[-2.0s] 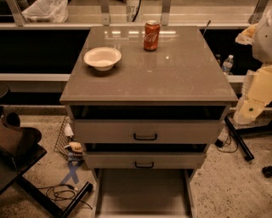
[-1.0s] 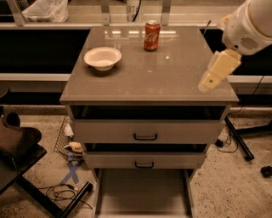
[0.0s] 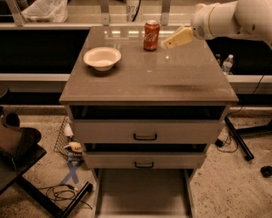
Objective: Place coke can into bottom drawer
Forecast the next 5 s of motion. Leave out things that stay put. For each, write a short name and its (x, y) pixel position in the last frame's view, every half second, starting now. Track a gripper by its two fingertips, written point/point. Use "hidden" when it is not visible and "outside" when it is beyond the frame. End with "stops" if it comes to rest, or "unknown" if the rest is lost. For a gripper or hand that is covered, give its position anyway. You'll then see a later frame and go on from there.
red coke can: (152, 36) (152, 36) (152, 36) (152, 36) (152, 36) (146, 34) (143, 30) (143, 28) (150, 16) (158, 5) hidden
robot gripper with yellow fingers: (162, 45)/(195, 9) (158, 45)/(189, 11) (144, 47)/(172, 20) (135, 47)/(160, 24) (131, 46)/(154, 25) (131, 40)/(150, 26) (133, 35)/(147, 28) (133, 32)/(147, 26) (140, 19)/(154, 15) (147, 7)/(161, 4) outside

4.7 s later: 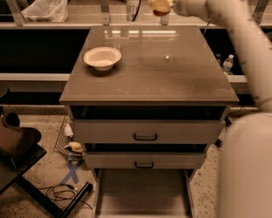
red coke can: (161, 1) hidden hidden (209, 57) (218, 73) (220, 100) (221, 126) (226, 143) (219, 148) (205, 159) (184, 178)
robot gripper with yellow fingers: (150, 3)/(164, 0) outside outside (195, 68)/(208, 50) (204, 83)/(217, 66) (206, 109)/(219, 92) (209, 136)/(222, 118) (214, 153)/(228, 135) (208, 158)/(221, 139) (195, 170)/(207, 151) (175, 189)/(184, 169)

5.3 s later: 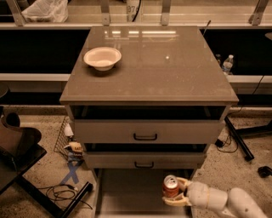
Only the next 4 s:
red coke can: (170, 189) (163, 193) (156, 194) (149, 194) (143, 194) (137, 195) (130, 196) (130, 195) (130, 193)
robot gripper with yellow fingers: (163, 200)/(171, 180) (156, 203)/(164, 184) (149, 203)/(157, 186) (143, 203)/(150, 186) (136, 203)/(144, 187) (130, 204)/(137, 188) (125, 205)/(131, 189) (124, 204)/(131, 188) (123, 201)/(132, 186)

